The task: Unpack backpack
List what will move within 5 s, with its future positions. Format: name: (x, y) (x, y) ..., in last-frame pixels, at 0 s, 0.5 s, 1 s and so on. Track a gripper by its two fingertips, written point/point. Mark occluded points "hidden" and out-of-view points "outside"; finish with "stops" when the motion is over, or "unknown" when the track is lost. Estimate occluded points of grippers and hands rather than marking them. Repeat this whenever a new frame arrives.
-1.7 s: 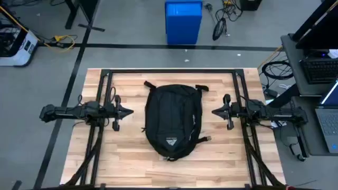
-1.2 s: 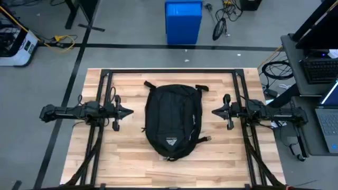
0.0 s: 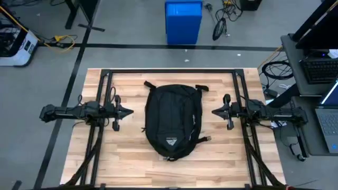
left gripper: (134, 111)/(134, 112) (134, 111)/(134, 112) (134, 111)/(134, 112) (134, 111)/(134, 112) (134, 111)/(134, 112) (134, 111)/(134, 112) (134, 110)/(134, 111) (134, 110)/(134, 111) (133, 107)/(133, 109) (132, 106)/(132, 107) (131, 103)/(131, 105)
right gripper: (212, 111)/(212, 112) (212, 111)/(212, 112) (212, 111)/(212, 112) (212, 111)/(212, 112) (212, 111)/(212, 112) (212, 111)/(212, 112) (214, 110)/(214, 111) (216, 107)/(216, 108) (244, 96)/(244, 98) (236, 89)/(236, 91) (194, 108)/(195, 109)

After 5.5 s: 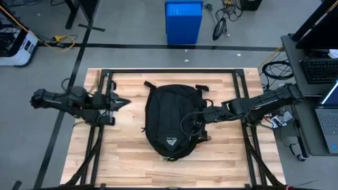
black backpack: (173, 121) (173, 121) (173, 121) (173, 121) (174, 118) (174, 113) (175, 111) stops
left gripper: (131, 101)/(131, 102) (150, 141)/(149, 142) (151, 154)/(151, 155) (151, 159)/(151, 160) (151, 160)/(151, 161) (152, 158)/(152, 159) (152, 157)/(152, 158) (153, 156)/(153, 157) (154, 155)/(154, 156) (156, 154)/(156, 155) (159, 152)/(159, 154)
right gripper: (183, 118)/(183, 120) (185, 127)/(185, 129) (185, 146)/(185, 148) (177, 162)/(176, 164) (173, 163)/(170, 164) (172, 152)/(167, 153) (171, 147)/(165, 149) (170, 146)/(164, 148) (170, 144)/(163, 146) (170, 140)/(166, 142) (172, 142)/(169, 143)

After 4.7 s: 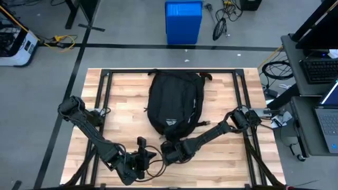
black backpack: (175, 105) (175, 111) (175, 116) (175, 117) (178, 120) (185, 123) (190, 126) (191, 126) (190, 127) stops
left gripper: (157, 153)/(157, 154) (161, 152)/(161, 153) (163, 149)/(163, 151) (162, 149)/(164, 155) (162, 150)/(165, 157) (166, 151)/(168, 156) (168, 152)/(170, 155) (169, 151)/(170, 153) (166, 151)/(167, 153) stops
right gripper: (170, 138)/(167, 139) (173, 144)/(171, 145) (176, 148)/(174, 149) (178, 150)/(176, 151) (179, 151)/(178, 152) (181, 151)/(179, 152) (182, 151)/(180, 153) (183, 152)/(182, 153) (183, 159)/(181, 160) (180, 165)/(176, 168) (177, 166)/(173, 170)

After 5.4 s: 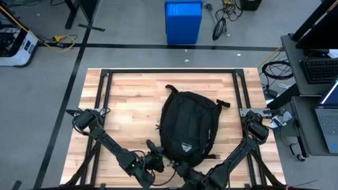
black backpack: (189, 128) (189, 127) (189, 127) (189, 127) (189, 128) (189, 129) (189, 129) (187, 134) (187, 134) stops
left gripper: (166, 149)/(166, 151) (166, 149)/(167, 150) (166, 148)/(167, 150) (166, 148)/(167, 149) (165, 148)/(166, 150) (164, 148)/(165, 150) (163, 147)/(164, 149) (163, 152)/(164, 154) (162, 153)/(163, 155) (162, 154)/(162, 156) (161, 155)/(161, 157)
right gripper: (176, 164)/(173, 167) (176, 162)/(173, 164) (176, 160)/(173, 162) (177, 160)/(175, 161) (180, 163)/(178, 164) (183, 165)/(181, 166) (186, 166)/(185, 167) (202, 166)/(200, 167) (204, 163)/(203, 165) (207, 161)/(205, 162) (208, 158)/(207, 159)

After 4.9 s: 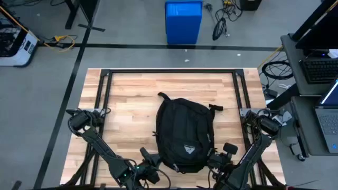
black backpack: (185, 136) (183, 137) (182, 138) (182, 140) (181, 142) (182, 141) (183, 140) (183, 139) (184, 138) (181, 134) (181, 134)
right gripper: (209, 158)/(208, 160) (208, 156)/(207, 157) (208, 155)/(207, 157) (210, 157)/(209, 159) (213, 166)/(212, 171) (203, 172)/(200, 178) (194, 174)/(189, 180) (191, 176)/(185, 183) (193, 167)/(187, 172) (191, 162)/(188, 165) (189, 160)/(186, 162)

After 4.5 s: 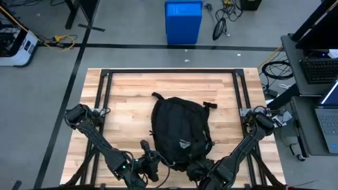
left gripper: (161, 152)/(161, 154) (163, 159)/(163, 163) (165, 165)/(165, 172) (169, 162)/(171, 171) (172, 161)/(174, 169) (173, 161)/(175, 166) (173, 161)/(174, 164) (166, 156)/(166, 158) (155, 146)/(155, 147) (151, 139)/(152, 141) (151, 135)/(151, 136)
right gripper: (191, 162)/(188, 165) (189, 160)/(186, 162) (186, 158)/(185, 160) stops

